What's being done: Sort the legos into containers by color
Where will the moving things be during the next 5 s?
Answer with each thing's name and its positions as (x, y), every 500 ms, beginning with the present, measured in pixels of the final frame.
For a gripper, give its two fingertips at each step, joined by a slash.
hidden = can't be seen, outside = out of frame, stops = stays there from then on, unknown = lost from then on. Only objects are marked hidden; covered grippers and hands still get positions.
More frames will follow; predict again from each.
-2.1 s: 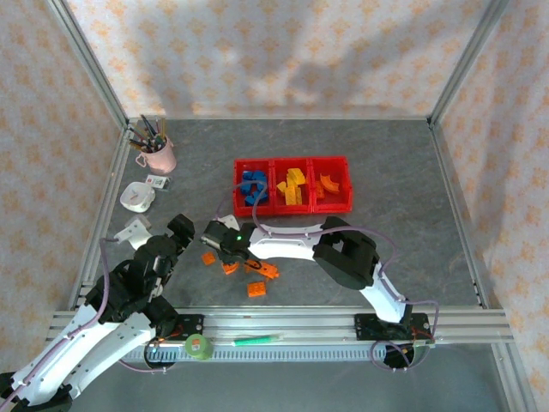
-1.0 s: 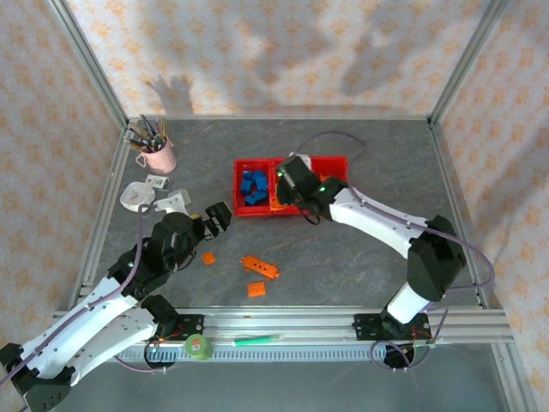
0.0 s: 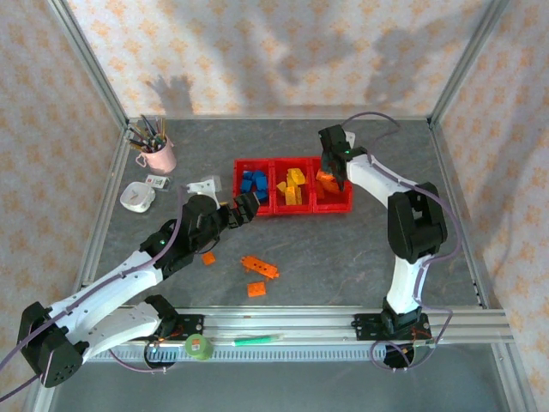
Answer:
robot's left gripper: (228, 211)/(250, 197) (220, 210)/(242, 196) (187, 225)/(207, 206) (156, 242)/(175, 217) (149, 246)/(167, 220) (150, 248)/(169, 222) (151, 247)/(169, 221) (171, 236)/(190, 213) (211, 222)/(232, 205) (224, 217)/(245, 201) (217, 217)/(238, 201)
robot's right gripper: (331, 158)/(342, 162) (311, 154)/(328, 159) (242, 202)/(264, 200) (203, 252)/(225, 243) (195, 255)/(211, 248) (200, 255)/(210, 250) (209, 250)/(216, 247) (258, 192)/(267, 192) (328, 161)/(336, 164) (329, 167)/(343, 171) (301, 176)/(320, 178)

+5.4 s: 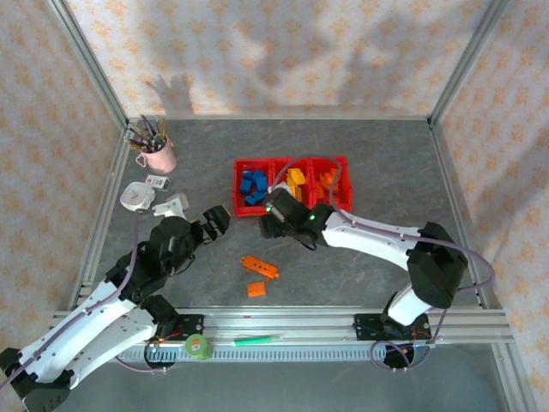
long orange lego plate: (260, 267) (260, 267) (259, 270) (262, 270) (281, 231) (308, 200) (331, 186) hidden hidden hidden (335, 184)
robot's left gripper: (199, 228)/(219, 211) (189, 237)/(208, 218) (188, 238)/(208, 218) (188, 238)/(208, 218) (193, 236)/(214, 217) (216, 224)/(238, 208) (226, 219)/(249, 204) (223, 215)/(245, 201) (204, 225)/(224, 209) (195, 239)/(215, 221) (193, 245)/(212, 226)
robot's right gripper: (264, 217)/(285, 213) (245, 261)/(265, 249) (249, 268)/(265, 256) (254, 265)/(262, 259) (265, 230)/(273, 227) (326, 168)/(334, 170) (326, 161)/(339, 164) (303, 171)/(321, 173) (261, 230)/(283, 223) (241, 280)/(261, 265) (239, 288)/(264, 278)

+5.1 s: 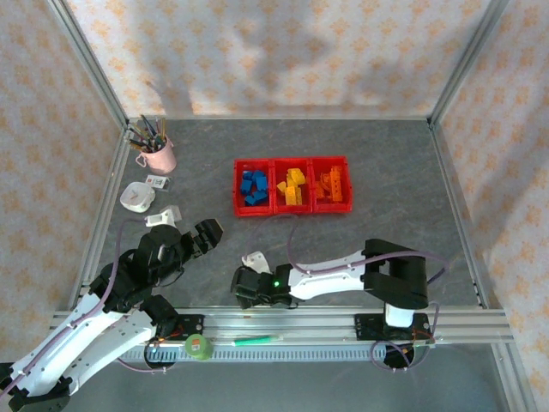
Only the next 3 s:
robot's left gripper: (193, 245)/(212, 226) (192, 247)/(212, 228) (192, 247)/(212, 228) (208, 232)/(230, 215) (221, 221)/(244, 205) (217, 214)/(240, 199) (151, 215)/(177, 196)
robot's right gripper: (240, 289)/(266, 281) (249, 284)/(266, 281) (254, 272)/(267, 270) (303, 193)/(317, 198) (321, 166)/(335, 171) (325, 149)/(353, 160) (399, 190)/(423, 210)

